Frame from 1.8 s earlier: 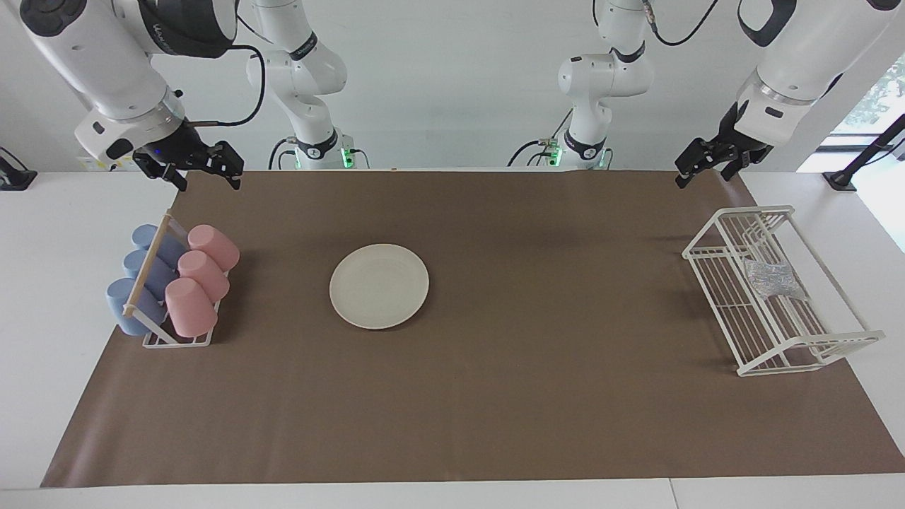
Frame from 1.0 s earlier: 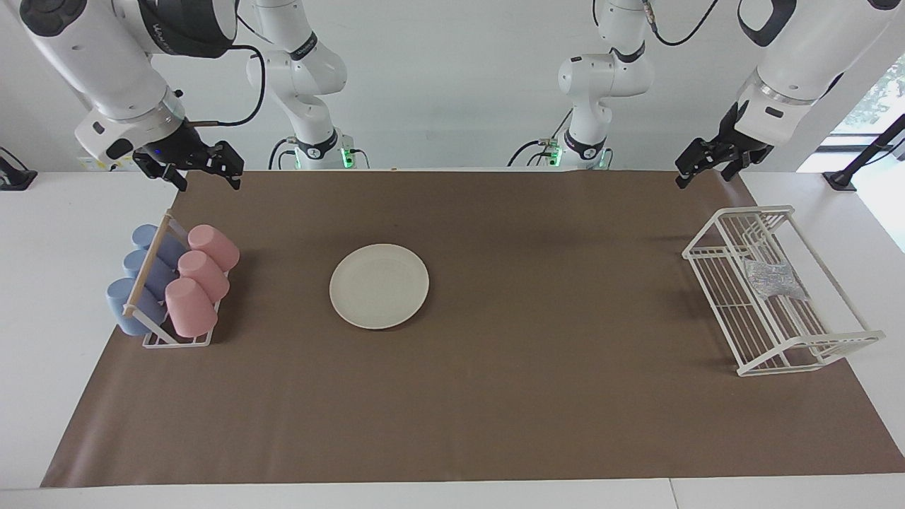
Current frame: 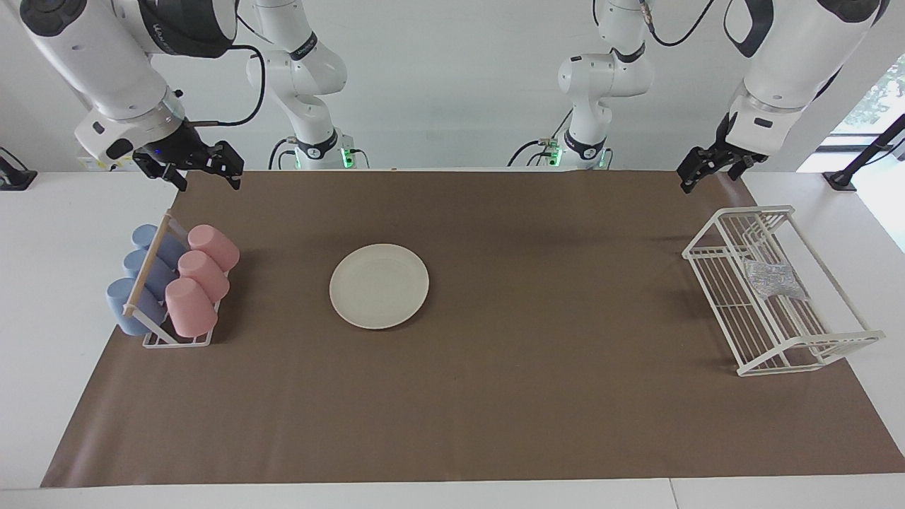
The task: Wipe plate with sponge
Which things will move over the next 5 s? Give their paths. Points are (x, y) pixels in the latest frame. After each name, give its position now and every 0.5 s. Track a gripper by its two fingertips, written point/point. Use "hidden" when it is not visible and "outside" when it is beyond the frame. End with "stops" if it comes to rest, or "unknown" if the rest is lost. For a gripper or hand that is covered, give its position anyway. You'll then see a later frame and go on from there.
silvery sponge: (775, 280) (775, 280) (775, 280) (775, 280) (775, 280) (777, 281) (784, 281) (798, 278) (749, 271) (692, 265) (619, 251)
robot's left gripper: (690, 201)/(735, 184) (697, 243)/(744, 222) (711, 274)/(755, 253) (728, 284)/(773, 263) (735, 291)/(776, 272) (752, 286)/(765, 281) (760, 284)/(762, 283) (787, 277)/(789, 276) (726, 263)/(728, 262) (678, 257)/(680, 257) (629, 252)/(630, 252)
robot's right gripper: (187, 186)/(237, 186) (232, 174)/(262, 202) (308, 168)/(318, 204) (385, 164)/(386, 200) (429, 192)/(433, 227) (432, 190)/(432, 226) (442, 185)/(443, 221) (446, 171)/(450, 206) stops

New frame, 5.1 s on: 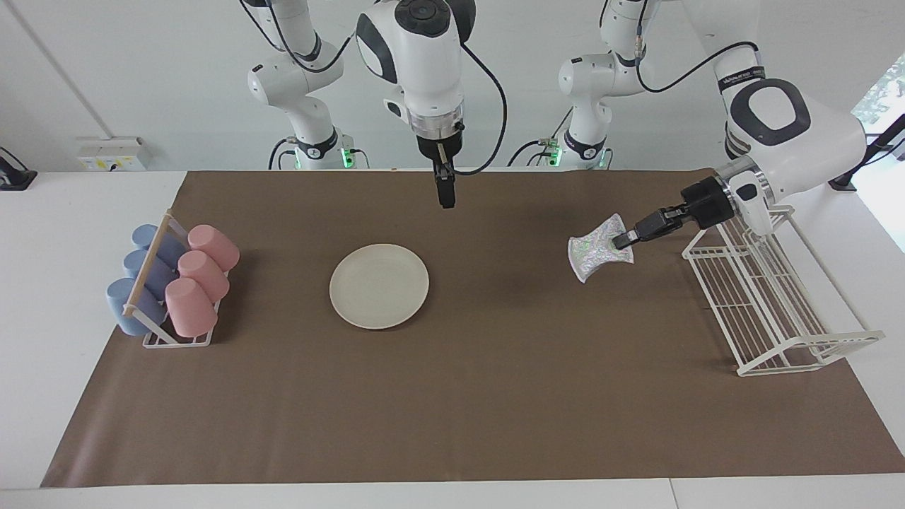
silvery sponge: (600, 247) (555, 226) (520, 211) (507, 206) (494, 202) (495, 201) (495, 201) (492, 201) (487, 201) (433, 218) (380, 254)
robot's left gripper: (619, 244)/(619, 244) (575, 219)/(575, 220) (537, 206)/(537, 206) (522, 199)/(522, 200) (515, 195)/(514, 196) (516, 196)/(516, 197) (516, 196)/(516, 197) (514, 195)/(514, 196) (521, 187)/(517, 205) (527, 183)/(520, 207) (526, 191)/(526, 214)
robot's right gripper: (445, 172)/(449, 207) (445, 172)/(449, 207) (449, 174)/(452, 209) (461, 182)/(466, 216) (477, 190)/(485, 223) (487, 182)/(497, 213) (488, 190)/(494, 212) (489, 202)/(491, 207) (481, 204)/(482, 208) (430, 218)/(431, 223) (376, 255)/(376, 260)

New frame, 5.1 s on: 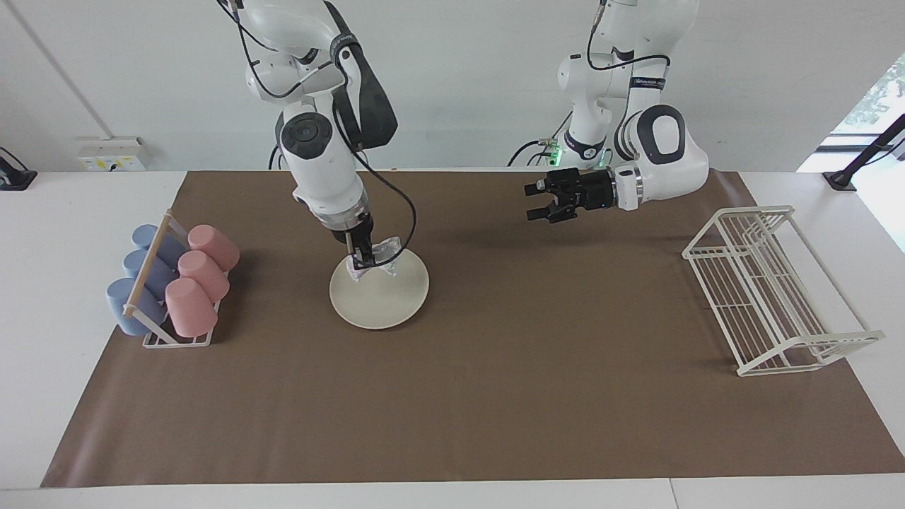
silvery sponge: (373, 259) (360, 279) (362, 280) (365, 287) (369, 288) (402, 283) (393, 285) (375, 289) (360, 290) (362, 290) (386, 288)
robot's left gripper: (528, 192)/(529, 215) (551, 194)/(568, 213) (581, 179)/(612, 193) (632, 173)/(674, 176) (660, 160)/(704, 159) stops
robot's right gripper: (370, 261)/(371, 266) (358, 280)/(358, 284) (358, 279)/(358, 283) (362, 288)/(362, 292) (381, 289)/(381, 293) (401, 284)/(400, 287) (400, 289)/(399, 292) (376, 288)/(376, 292) (357, 291)/(357, 295) (358, 291)/(357, 295) (387, 287)/(386, 291)

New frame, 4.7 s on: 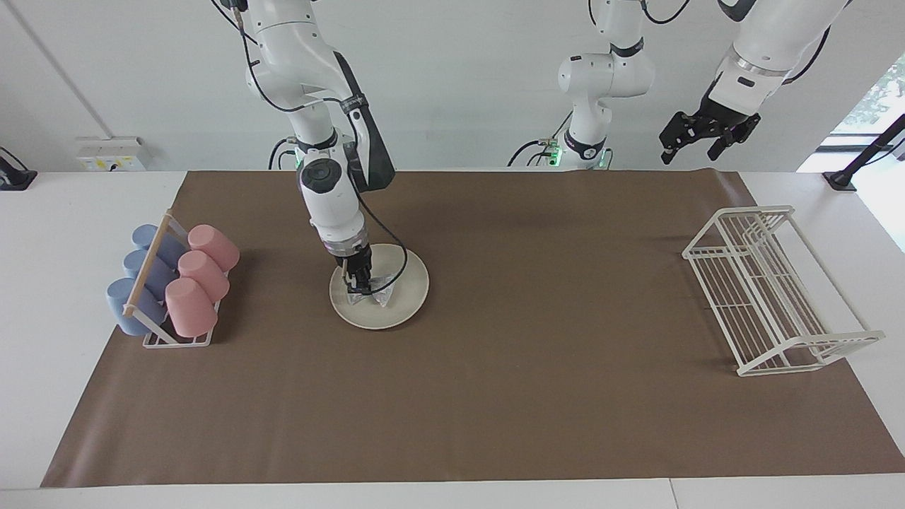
silvery sponge: (369, 290) (401, 287) (405, 287) (373, 291) (359, 292) (379, 290) (405, 286) (400, 277) (394, 264) (402, 224) (450, 190)
robot's left gripper: (668, 160)/(710, 156) (667, 159)/(709, 155) (666, 158)/(709, 155) (668, 158)/(708, 156) (666, 157)/(704, 156) (665, 157)/(704, 157) (665, 157)/(704, 157) (666, 157)/(704, 157) (665, 157)/(703, 157) (650, 163)/(671, 174) (616, 184)/(623, 202)
robot's right gripper: (369, 290)/(368, 294) (399, 287)/(398, 291) (398, 289)/(397, 293) (368, 291)/(367, 295) (355, 291)/(354, 295) (375, 290)/(374, 294) (401, 286)/(401, 289) (402, 281)/(401, 285) (386, 245)/(386, 250) (415, 208)/(415, 213) (452, 186)/(452, 190)

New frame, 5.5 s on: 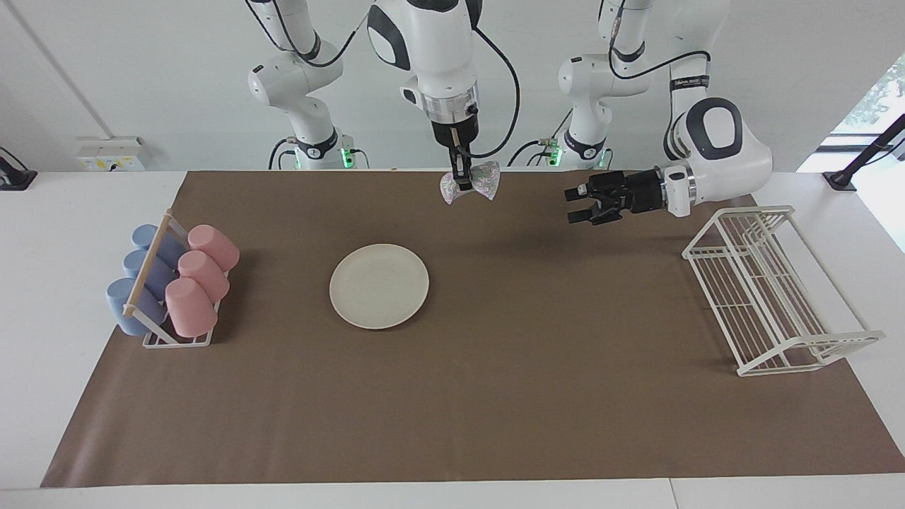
silvery sponge: (470, 182) (472, 195) (473, 198) (472, 201) (471, 202) (470, 203) (468, 204) (468, 203) (479, 208) (499, 218) (535, 226)
robot's left gripper: (578, 199)/(579, 220) (534, 184)/(536, 208) (511, 183)/(515, 207) (496, 181)/(502, 205) (492, 190)/(495, 199) (490, 192)/(490, 193) (490, 192)/(490, 193) (490, 193)/(490, 194) (495, 197)/(495, 198) (516, 207)/(516, 208) (543, 214)/(545, 214)
robot's right gripper: (463, 182)/(463, 186) (469, 198)/(469, 202) (471, 201)/(471, 205) (469, 202)/(469, 206) (467, 203)/(467, 207) (466, 204)/(466, 209) (465, 204)/(465, 209) (452, 187)/(451, 215) (372, 171)/(367, 210) (258, 182)/(263, 222) (210, 177)/(235, 203)

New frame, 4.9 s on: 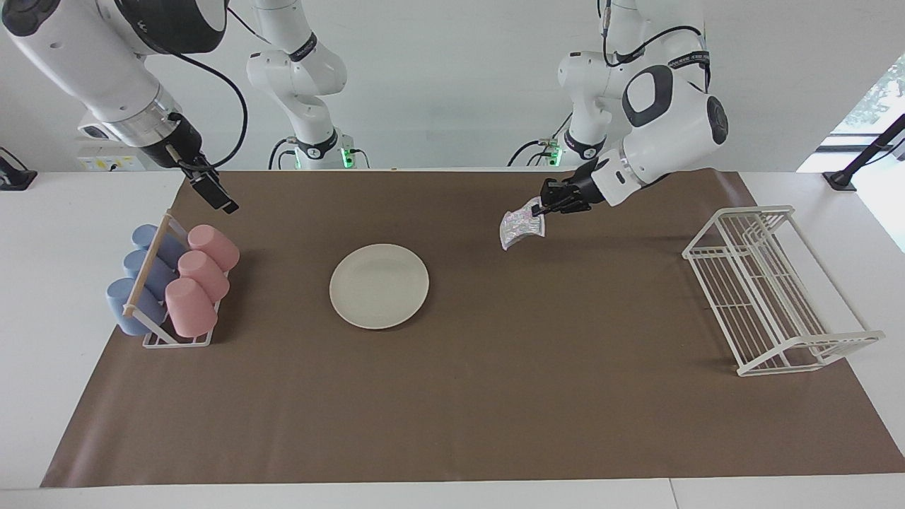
silvery sponge: (522, 225) (570, 229) (643, 229) (723, 224) (777, 238) (799, 256) (784, 282) (782, 284) stops
robot's left gripper: (534, 212)/(536, 212) (576, 214)/(578, 214) (644, 212)/(646, 211) (714, 206)/(717, 205) (762, 223)/(764, 222) (780, 256)/(782, 255) (766, 271)/(768, 270) (762, 274)/(765, 272) (741, 282)/(778, 264) (717, 286)/(761, 263) (704, 280)/(745, 256)
robot's right gripper: (216, 179)/(234, 211) (207, 184)/(248, 193) (213, 169)/(255, 176) (203, 167)/(249, 171) (193, 167)/(242, 170) (193, 167)/(242, 170) (184, 178)/(233, 178) stops

